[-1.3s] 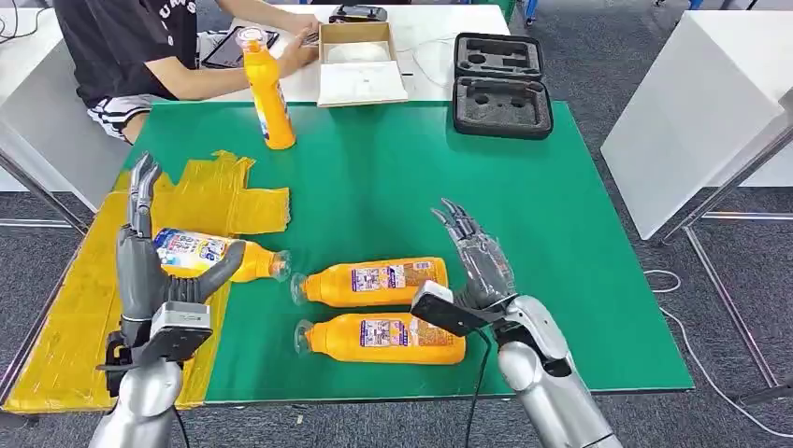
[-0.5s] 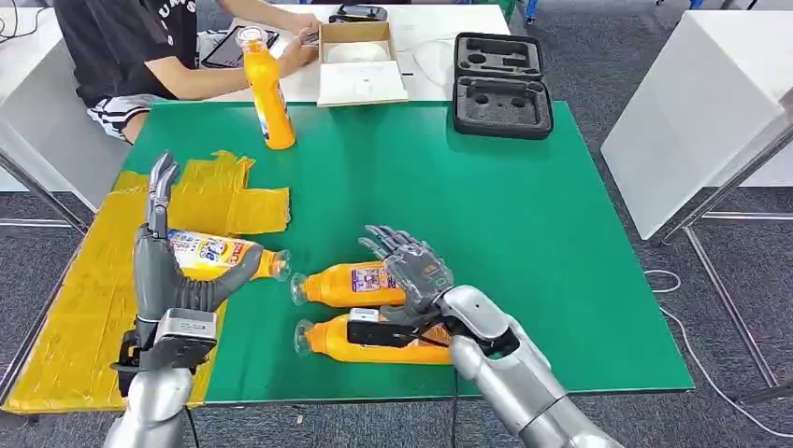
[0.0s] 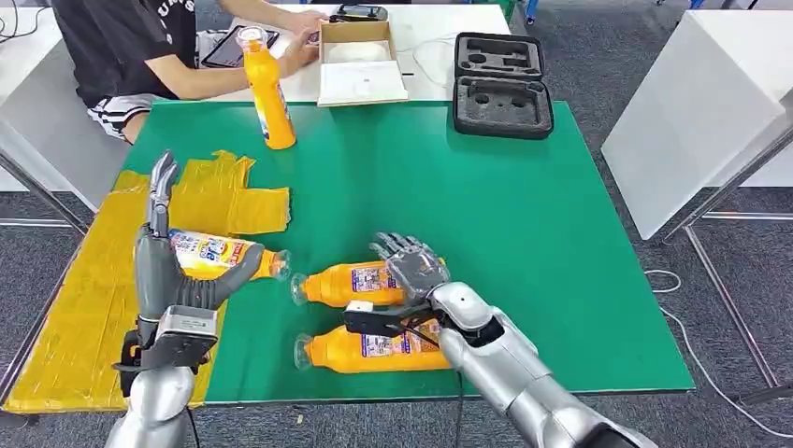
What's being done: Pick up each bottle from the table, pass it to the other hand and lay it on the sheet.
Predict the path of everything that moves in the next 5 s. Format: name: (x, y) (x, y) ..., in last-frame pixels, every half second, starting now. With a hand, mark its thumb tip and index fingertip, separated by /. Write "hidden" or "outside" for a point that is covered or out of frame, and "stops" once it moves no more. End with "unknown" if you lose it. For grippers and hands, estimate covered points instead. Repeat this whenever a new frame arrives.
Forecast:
orange juice bottle: (213, 256) (205, 246) (197, 236) (190, 226) (206, 150) (219, 89) stops
orange juice bottle: (373, 282) (376, 277) (380, 271) (383, 266) (418, 218) (437, 184) (393, 204) (356, 222) (343, 229) (333, 227) (323, 220)
left robot hand: (260, 248)/(171, 160) (263, 248)/(177, 161) (265, 248)/(183, 162) (268, 249)/(190, 163) (288, 247)/(222, 160) (311, 248)/(255, 161) (340, 259)/(289, 178) (363, 268)/(322, 191) (365, 274)/(351, 184) (358, 269)/(347, 187) (348, 255)/(328, 202)
right robot hand: (382, 312)/(370, 245) (392, 307)/(386, 246) (401, 302)/(402, 247) (411, 297)/(418, 248) (422, 265)/(448, 220) (425, 245)/(464, 201) (393, 270)/(425, 219) (364, 291)/(391, 233) (353, 296)/(375, 236) (345, 292)/(369, 233) (338, 287)/(367, 231)
human hand on the left: (309, 32)/(318, 41) (261, 80)/(261, 99) (214, 127)/(204, 158) (167, 174)/(146, 217) (193, 138)/(193, 173) (222, 102)/(239, 130) (269, 66)/(282, 84) (306, 38)/(317, 48) (307, 40)/(317, 46) (306, 34)/(317, 42) (305, 31)/(316, 37)

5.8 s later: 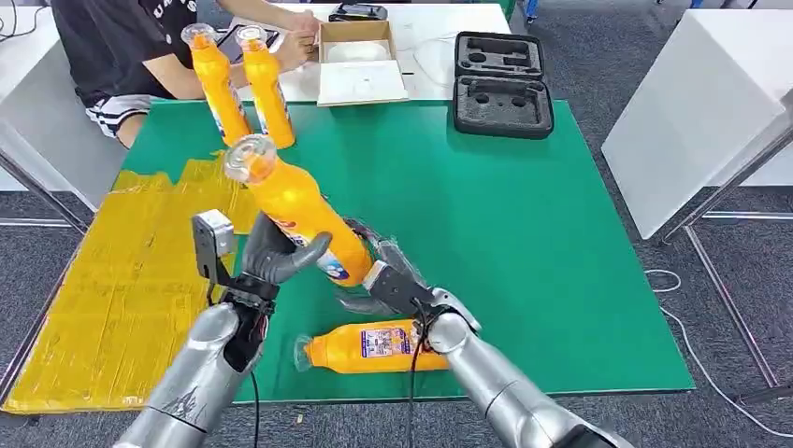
orange juice bottle: (301, 214) (204, 186) (224, 215) (229, 253) (217, 267) (214, 267) (204, 266) (200, 263) (204, 259) (208, 254) (208, 251)
left robot hand: (328, 236)/(299, 193) (242, 203)/(204, 165) (243, 243)/(242, 189) (244, 276)/(248, 228) (237, 291)/(233, 240) (235, 290)/(230, 237) (231, 288)/(224, 231) (230, 279)/(217, 216) (232, 259)/(208, 190) (233, 238)/(199, 164) (245, 235)/(199, 157)
right robot hand: (338, 296)/(346, 222) (370, 291)/(383, 197) (375, 290)/(385, 188) (374, 286)/(384, 184) (372, 286)/(380, 184) (370, 285)/(380, 184) (369, 284)/(379, 186) (370, 286)/(378, 192) (376, 294)/(378, 206) (382, 301)/(378, 220) (374, 342)/(344, 269)

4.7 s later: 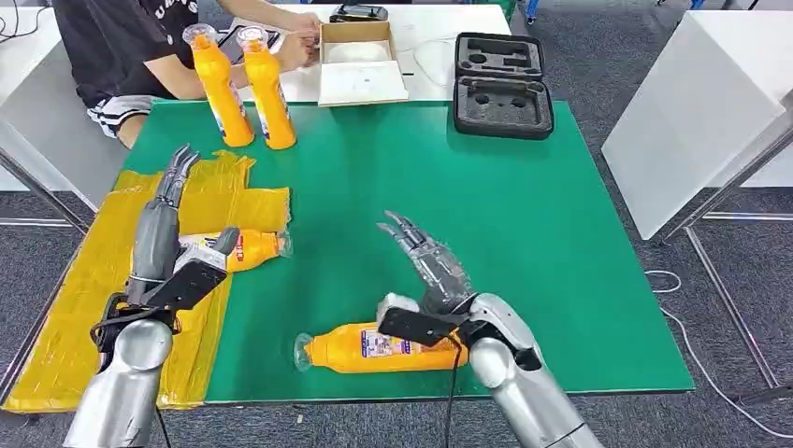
orange juice bottle: (209, 252) (208, 250) (208, 250) (208, 250) (208, 250) (208, 250) (208, 250) (208, 250) (195, 217) (172, 163) (156, 117)
orange juice bottle: (383, 345) (383, 345) (383, 345) (389, 344) (402, 341) (401, 344) (401, 339) (400, 335) (401, 325) (402, 306) (402, 284)
left robot hand: (234, 230)/(196, 153) (249, 237)/(199, 159) (248, 237)/(199, 161) (250, 238)/(203, 163) (252, 245)/(204, 171) (256, 247)/(209, 176) (259, 248)/(212, 178) (262, 252)/(216, 182) (265, 255)/(221, 184) (268, 256)/(225, 186) (278, 258)/(237, 187)
right robot hand: (384, 304)/(378, 225) (378, 365)/(339, 294) (414, 407)/(368, 342) (436, 417)/(400, 351) (426, 388)/(409, 313) (424, 369)/(418, 293) (434, 364)/(429, 290) (436, 361)/(433, 289) (436, 355)/(436, 287) (435, 346)/(439, 283) (432, 332)/(441, 274)
human hand on the left: (305, 36)/(316, 43) (303, 34)/(314, 41) (303, 33)/(314, 40) (304, 33)/(315, 41) (304, 33)/(315, 40) (305, 32)/(316, 39) (305, 32)/(316, 39) (221, 84)/(228, 100) (163, 115)/(172, 141) (161, 109)/(175, 140) (167, 100)/(184, 134)

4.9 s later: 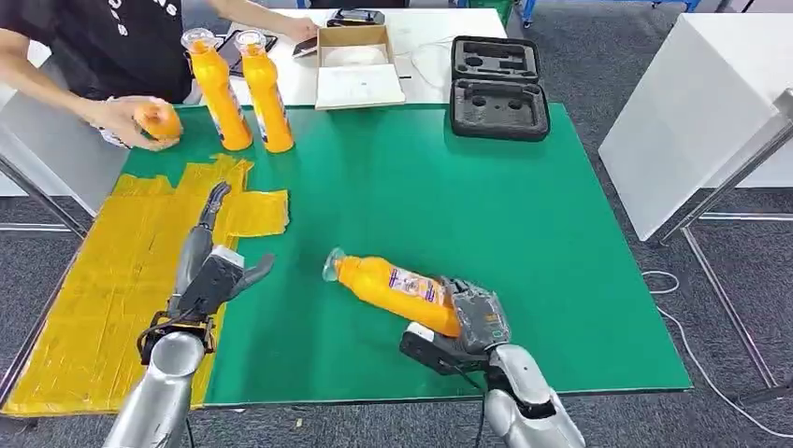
orange juice bottle: (154, 119) (165, 107) (176, 96) (181, 92) stops
orange juice bottle: (403, 292) (401, 252) (400, 213) (362, 213) (323, 231) (310, 237) (302, 242) (277, 232) (247, 220) (217, 207) (235, 219)
left robot hand: (271, 257)/(228, 187) (304, 259)/(273, 186) (337, 261)/(318, 186) (359, 263)/(343, 185) (356, 266)/(338, 190) (345, 267)/(328, 193) (339, 268)/(324, 211) (316, 256)/(296, 207) (288, 240)/(261, 198) (261, 225)/(226, 188) (252, 248)/(240, 194)
right robot hand: (434, 339)/(441, 280) (423, 306)/(442, 249) (412, 272)/(443, 219) (381, 273)/(409, 215) (351, 289)/(369, 227) (337, 293)/(348, 231) (331, 295)/(341, 233) (343, 299)/(360, 230) (361, 303)/(384, 224) (378, 307)/(408, 219) (397, 304)/(427, 217)
human hand on the left: (159, 104)/(177, 140) (198, 84)/(213, 110) (238, 65)/(249, 80) (281, 46)/(291, 55) (300, 36)/(312, 43) (300, 38)/(311, 45) (301, 39)/(311, 47) (278, 32)/(281, 35) (248, 22)/(243, 20) (219, 12)/(206, 5) outside

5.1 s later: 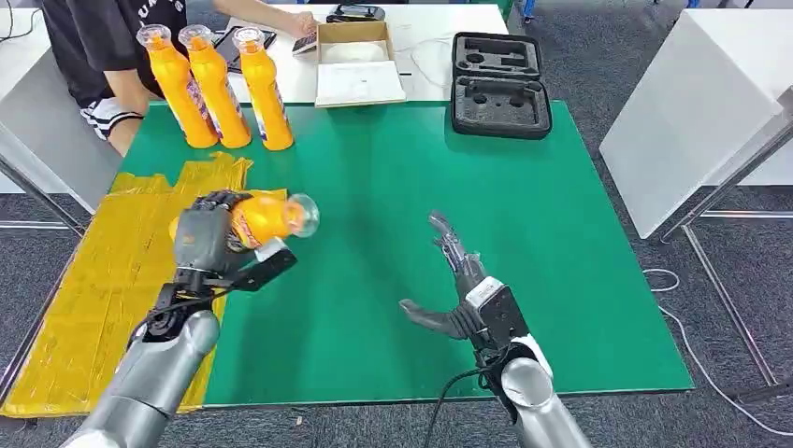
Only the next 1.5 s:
orange juice bottle: (242, 223) (233, 271) (217, 272) (201, 274)
left robot hand: (252, 255)/(245, 196) (248, 297)/(249, 244) (235, 298)/(234, 243) (223, 298)/(218, 243)

